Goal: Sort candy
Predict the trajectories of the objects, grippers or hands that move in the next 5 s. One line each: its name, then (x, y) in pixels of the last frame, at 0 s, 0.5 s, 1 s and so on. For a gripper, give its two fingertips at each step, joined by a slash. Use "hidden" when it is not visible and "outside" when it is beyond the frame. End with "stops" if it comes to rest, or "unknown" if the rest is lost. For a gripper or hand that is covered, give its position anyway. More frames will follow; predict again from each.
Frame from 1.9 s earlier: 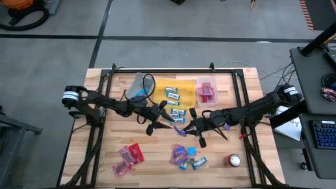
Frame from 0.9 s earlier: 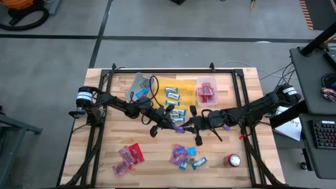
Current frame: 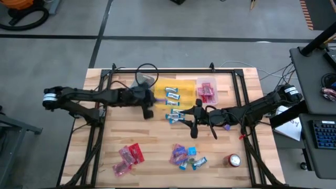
purple candy packet: (159, 100) (144, 86) (138, 84) stops
blue and white candy bar: (200, 163) (200, 163) (200, 163) (200, 163) (200, 163) (200, 163) (200, 163) hidden hidden (191, 152) (188, 133)
robot's left gripper: (159, 100)/(159, 100) (140, 81)/(140, 81) (139, 81)/(139, 82) (138, 82)/(140, 85) (146, 87)/(147, 91) (154, 101)/(155, 105) (156, 101)/(157, 105) (157, 101)/(158, 105) (159, 102)/(160, 106) (158, 103)/(159, 106) (159, 113)/(159, 117)
robot's right gripper: (179, 119)/(180, 113) (179, 119)/(180, 113) (179, 120)/(181, 113) (180, 121)/(181, 114) (181, 127)/(182, 120) (193, 147)/(192, 140) (202, 166)/(201, 158) (203, 167)/(202, 159) (203, 164)/(203, 163) (196, 156)/(196, 155) (187, 115)/(187, 114)

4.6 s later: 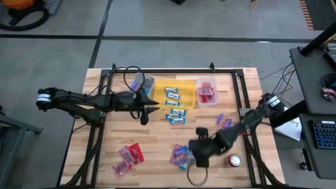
blue and white candy bar: (191, 152) (187, 128) (183, 105) (182, 91) (183, 92) (184, 92) hidden hidden hidden hidden hidden
robot's left gripper: (159, 104)/(160, 108) (157, 116)/(157, 120) (147, 124)/(148, 128) (146, 125)/(147, 128) (143, 130)/(144, 133) (135, 145)/(136, 148) (125, 155)/(124, 159) (123, 152)/(121, 158) (127, 149)/(124, 157) (126, 152)/(126, 154) (126, 154)/(126, 154)
robot's right gripper: (194, 150)/(194, 149) (186, 109)/(186, 108) (185, 92)/(185, 92) (184, 92)/(184, 90) (184, 94)/(184, 89) (180, 101)/(180, 96) (178, 104)/(178, 98) stops

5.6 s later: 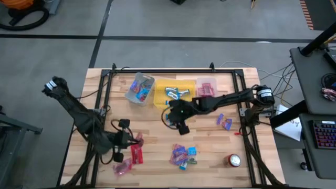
pink candy packet: (139, 140) (146, 138) (153, 135) (160, 133) (162, 132) (166, 123) (184, 102) (205, 91) stops
robot's left gripper: (139, 143)/(139, 143) (145, 139)/(145, 139) (155, 135)/(155, 135) (161, 134)/(161, 134) (161, 134)/(161, 134) (160, 131)/(160, 134) (151, 120)/(151, 124) (150, 118)/(151, 122) stops
robot's right gripper: (169, 125)/(167, 119) (160, 130)/(158, 123) (161, 135)/(158, 128) (161, 137)/(158, 130) (161, 137)/(160, 135) (160, 133)/(160, 133) (184, 88)/(184, 88) (201, 84)/(201, 84) (199, 84)/(199, 84) (198, 84)/(202, 84) (187, 91)/(189, 89)

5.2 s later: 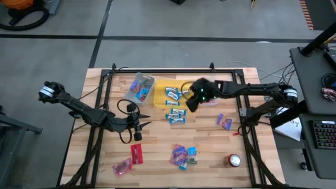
purple candy packet: (224, 122) (224, 122) (224, 122) (223, 122) hidden (191, 124) (183, 132) (177, 136) (177, 136) (171, 128) (157, 107)
robot's left gripper: (151, 117)/(151, 121) (148, 113)/(149, 118) (149, 111)/(150, 116) (150, 112)/(150, 116) (155, 124)/(154, 127) (155, 127)/(155, 130) (161, 131)/(160, 135) (168, 128)/(167, 137) (176, 133)/(173, 140) (175, 135)/(175, 136) (166, 121)/(166, 121)
robot's right gripper: (186, 101)/(188, 99) (204, 119)/(207, 116) (217, 124)/(222, 121) (219, 126)/(222, 123) (215, 124)/(215, 124) (189, 125)/(189, 125) (178, 137)/(178, 137) (178, 139)/(178, 139) (178, 139)/(178, 139) (177, 135)/(176, 134) (177, 127)/(175, 120)

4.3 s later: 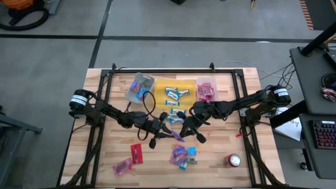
purple candy packet: (177, 136) (162, 115) (148, 94) (143, 88) (142, 86) (143, 87) stops
robot's left gripper: (175, 136)/(175, 137) (172, 132)/(172, 132) (147, 96)/(147, 96) (138, 87)/(138, 87) (140, 85)/(140, 86) (143, 85)/(144, 87) (155, 100)/(155, 102) (155, 108)/(156, 110) stops
robot's right gripper: (178, 138)/(178, 138) (178, 133)/(175, 128) (176, 120)/(175, 113) (176, 120)/(175, 113) (177, 120)/(176, 113) (177, 119)/(177, 114) (184, 124)/(184, 117) (185, 123)/(186, 117) (179, 124)/(180, 118) (179, 124)/(180, 120) (179, 124)/(179, 124)

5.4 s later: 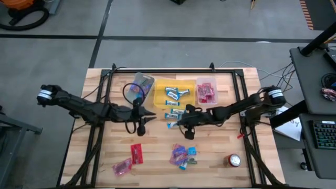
red candy packet: (136, 154) (136, 154) (136, 154) (136, 154) (136, 154) (136, 154) (136, 154) (137, 154) (138, 152) (141, 147) (147, 142)
blue and white candy bar: (175, 124) (182, 95) (186, 97) stops
robot's left gripper: (156, 115)/(156, 117) (151, 127)/(152, 129) (144, 135)/(145, 137) (139, 144)/(140, 145) (135, 152)/(136, 153) (131, 149)/(132, 150) (131, 149)/(135, 151) (132, 148)/(137, 151) (135, 149)/(136, 150) (139, 146)/(139, 146) (148, 137)/(148, 137)
robot's right gripper: (177, 123)/(177, 123) (182, 96)/(182, 96) (184, 93)/(185, 92) (183, 95)/(185, 91) (181, 96)/(183, 92) (180, 98)/(182, 94) (180, 100)/(182, 95) (180, 100)/(182, 96) (180, 101)/(181, 97) (180, 105)/(181, 101) (179, 121)/(180, 117)

